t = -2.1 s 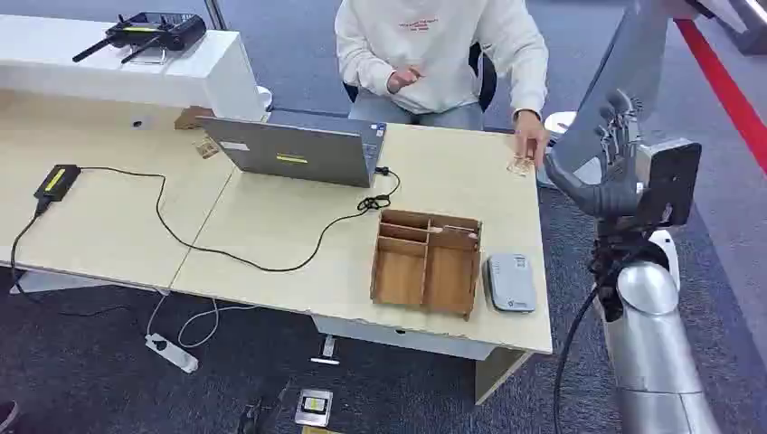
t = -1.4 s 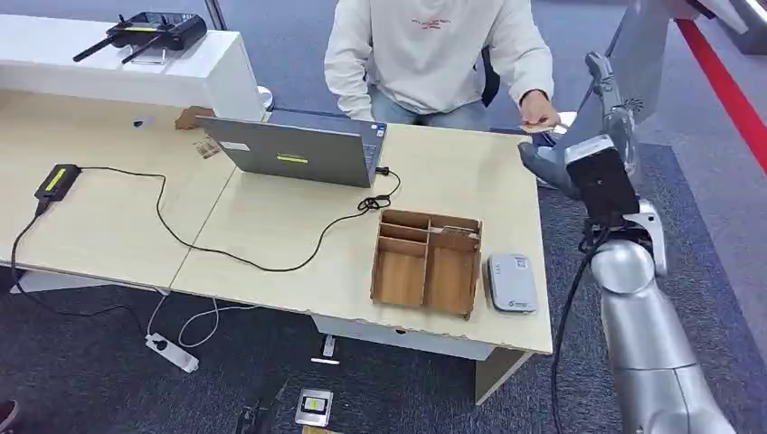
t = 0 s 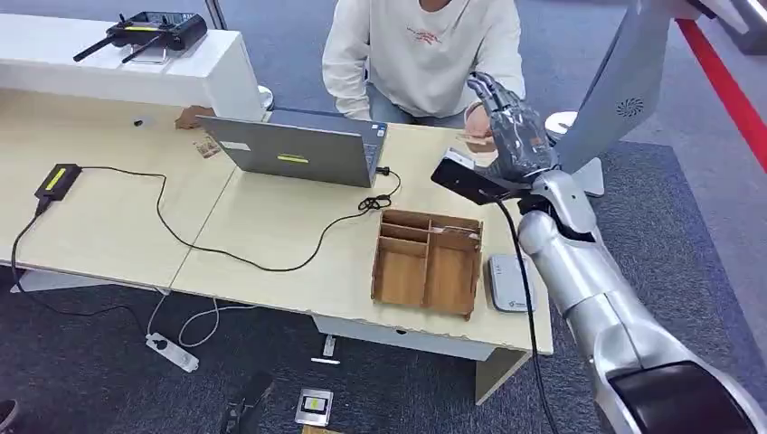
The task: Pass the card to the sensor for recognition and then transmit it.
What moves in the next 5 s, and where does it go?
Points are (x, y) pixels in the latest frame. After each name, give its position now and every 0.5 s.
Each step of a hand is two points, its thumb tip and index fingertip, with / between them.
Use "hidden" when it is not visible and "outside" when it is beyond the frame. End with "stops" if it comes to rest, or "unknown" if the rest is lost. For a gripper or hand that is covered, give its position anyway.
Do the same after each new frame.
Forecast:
tan printed card: (479, 144) (475, 151) hidden (524, 161) (533, 159) (534, 162) (532, 166) (528, 162) (524, 148) (529, 148) (540, 146)
right robot hand: (470, 162)/(469, 80) (472, 164)/(470, 90) (503, 164)/(515, 109) (516, 164)/(521, 140) (531, 167)/(538, 137) (532, 169)/(536, 129) (528, 171)/(529, 122) (527, 167)/(530, 109) (524, 158)/(522, 132) (525, 156)/(522, 142) (534, 152)/(529, 138)
left robot hand: (251, 391)/(271, 379) (252, 391)/(272, 379) (258, 384)/(280, 374) (259, 388)/(282, 375) (263, 390)/(288, 375) stops
human hand on the right: (472, 135)/(488, 141) (465, 146)/(483, 151) (471, 162)/(495, 159) (489, 164)/(515, 161) (516, 159)/(535, 158) (519, 161)/(538, 161) (516, 164)/(536, 166) (522, 158)/(537, 159) (507, 150)/(529, 147) (496, 152)/(525, 136) (442, 99)/(441, 94)

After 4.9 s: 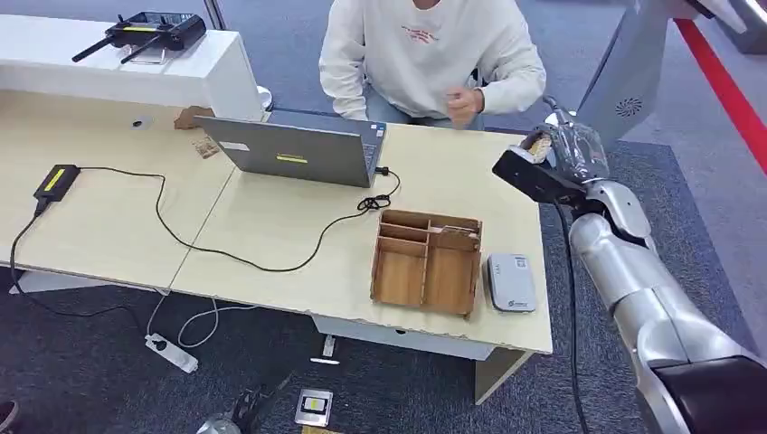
tan printed card: (537, 150) (555, 129) (592, 150) (597, 197) (603, 243) (565, 247) (537, 250) (524, 250) (532, 252) (561, 266) (573, 269)
right robot hand: (531, 156)/(526, 143) (548, 137)/(543, 121) (586, 153)/(581, 138) (592, 202)/(588, 188) (598, 251)/(594, 237) (561, 254)/(556, 240) (531, 256)/(526, 243) (518, 255)/(513, 242) (526, 257)/(522, 244) (555, 271)/(552, 259) (567, 275)/(564, 263)
left robot hand: (265, 388)/(291, 374) (261, 392)/(285, 378) (252, 390)/(272, 379) (255, 390)/(277, 377) (259, 391)/(282, 375) (264, 392)/(288, 374) (267, 393)/(292, 373) stops
human hand on the left: outside (375, 119)/(370, 126) (401, 106)/(394, 121) (405, 108)/(398, 122) stops
human hand on the right: (449, 103)/(449, 95) (411, 80)/(410, 92) (419, 88)/(417, 101) stops

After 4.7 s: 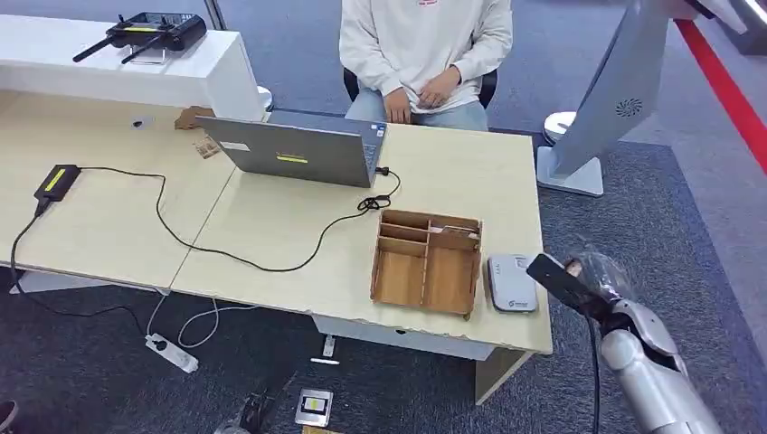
tan printed card: (573, 271) (573, 267) (573, 263) (570, 261) (555, 264) (540, 267) (533, 271) (531, 276) (536, 277) (539, 265) (543, 255)
right robot hand: (567, 277)/(564, 265) (567, 273)/(564, 261) (568, 269)/(564, 257) (565, 267)/(561, 255) (550, 269)/(546, 257) (535, 272)/(530, 259) (527, 276)/(523, 263) (525, 279)/(521, 269) (530, 281)/(526, 270) (533, 269)/(529, 258) (537, 260)/(533, 247)
human hand on the left: (410, 110)/(404, 123) (410, 110)/(404, 123) (410, 110)/(404, 123) (410, 110)/(404, 123) (410, 110)/(404, 123) (410, 110)/(404, 123) (409, 110)/(403, 123) (409, 110)/(403, 123) (409, 110)/(403, 123) (409, 110)/(403, 123) (389, 115)/(383, 126)
human hand on the right: (423, 91)/(421, 104) (423, 91)/(421, 104) (423, 91)/(421, 104) (423, 91)/(421, 104) (423, 91)/(421, 104) (423, 91)/(421, 104) (423, 91)/(420, 104) (422, 90)/(419, 103) (422, 90)/(419, 103) (423, 85)/(423, 98) (467, 80)/(469, 96)

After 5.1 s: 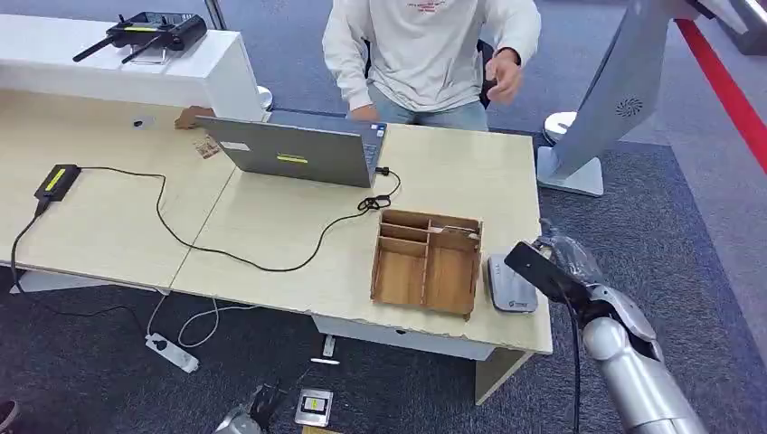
tan printed card: (544, 254) (563, 194) (576, 88) (530, 115) (483, 143) (462, 161) (469, 163) stops
right robot hand: (538, 259)/(533, 246) (556, 200)/(551, 183) (568, 95)/(563, 76) (530, 115)/(531, 72) (492, 134)/(500, 69) (470, 144)/(483, 64) (478, 166)/(500, 94) (482, 225)/(494, 156) (476, 251)/(483, 177) (468, 247)/(479, 174) (461, 249)/(471, 181)
left robot hand: (280, 386)/(308, 369) (282, 384)/(309, 364) (273, 385)/(303, 368) (268, 385)/(298, 369) (263, 385)/(292, 369) (259, 385)/(288, 370) (254, 384)/(280, 368) (248, 389)/(271, 372) (246, 392)/(269, 376) (247, 388)/(272, 372) (249, 385)/(274, 368)
human hand on the right: (489, 78)/(490, 96) (508, 146)/(502, 164) (518, 108)/(536, 122) (496, 123)/(509, 134) (473, 137)/(483, 146) (467, 147)/(476, 155) (475, 149)/(485, 155) stops

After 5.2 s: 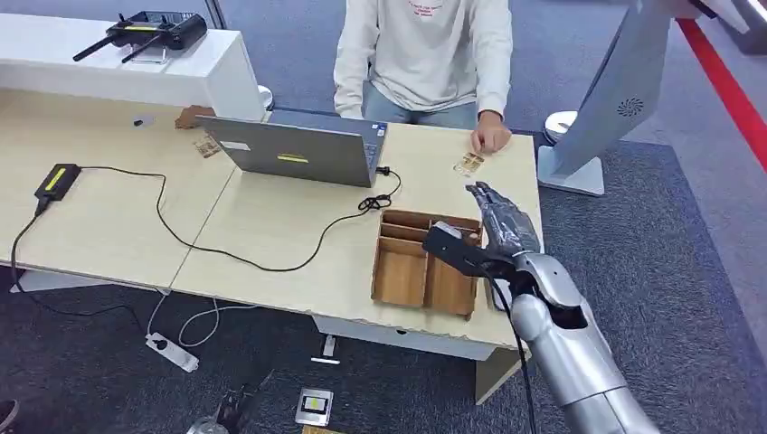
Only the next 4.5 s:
wooden desk organizer: (427, 263) (427, 263) (427, 263) (427, 263) (428, 266) (439, 275) stops
white key card: (458, 230) hidden hidden hidden hidden hidden (483, 150) (506, 141) (529, 133) (548, 126)
right robot hand: (459, 252)/(466, 187) (455, 242)/(456, 178) (456, 238)/(457, 189) (459, 236)/(460, 205) (463, 235)/(464, 218) (472, 234)/(472, 221) (482, 157)/(479, 139) (508, 150)/(506, 133) (534, 143)/(533, 128) (555, 138)/(555, 123)
left robot hand: (249, 385)/(274, 367) (249, 384)/(274, 366) (250, 383)/(275, 365) (251, 383)/(276, 365) (252, 382)/(277, 364) (255, 384)/(282, 366) (254, 382)/(282, 363) (261, 379)/(290, 363) (268, 376)/(298, 362) (273, 374)/(304, 362)
human hand on the right: (476, 150)/(484, 153) (476, 150)/(484, 153) (476, 150)/(484, 153) (476, 150)/(484, 153) (476, 150)/(484, 153) (476, 150)/(484, 153) (475, 146)/(484, 151) (490, 144)/(504, 143) (505, 141)/(524, 136) (516, 139)/(539, 129)

